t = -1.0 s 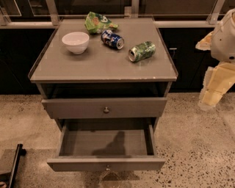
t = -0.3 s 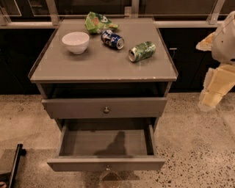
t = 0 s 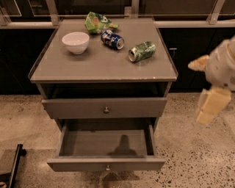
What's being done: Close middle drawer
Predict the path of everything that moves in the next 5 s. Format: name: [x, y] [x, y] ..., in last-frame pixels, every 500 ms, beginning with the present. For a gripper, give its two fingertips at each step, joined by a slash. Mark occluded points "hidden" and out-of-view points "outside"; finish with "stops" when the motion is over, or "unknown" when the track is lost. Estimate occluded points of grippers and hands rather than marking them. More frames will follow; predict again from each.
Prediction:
gray wooden drawer with metal knob: [106, 145] [106, 145] [106, 145] [106, 145] [106, 145] [106, 145] [106, 145] [106, 145] [106, 145] [106, 143] [107, 140]
robot gripper: [189, 66]/[200, 122] [173, 106]/[177, 154] [162, 125]/[158, 165] [159, 131]/[155, 155] [155, 141]/[155, 146] [155, 141]/[155, 144] [156, 149]/[156, 152] [157, 159]/[157, 162] [158, 167]/[158, 170] [154, 166]/[154, 169] [150, 158]/[150, 161]

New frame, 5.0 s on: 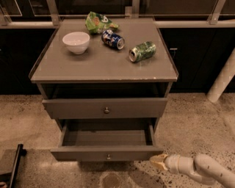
gray wooden drawer with metal knob: [107, 140] [107, 136] [107, 133] [107, 132] [107, 130] stops
robot gripper: [150, 158]/[150, 161] [149, 155]/[149, 158] [145, 147]/[145, 149] [142, 142]/[142, 145] [139, 138]/[140, 140] [139, 137]/[140, 139] [145, 144]/[145, 147] [150, 151]/[150, 154] [150, 158]/[150, 160] [151, 157]/[150, 162] [153, 152]/[150, 167]

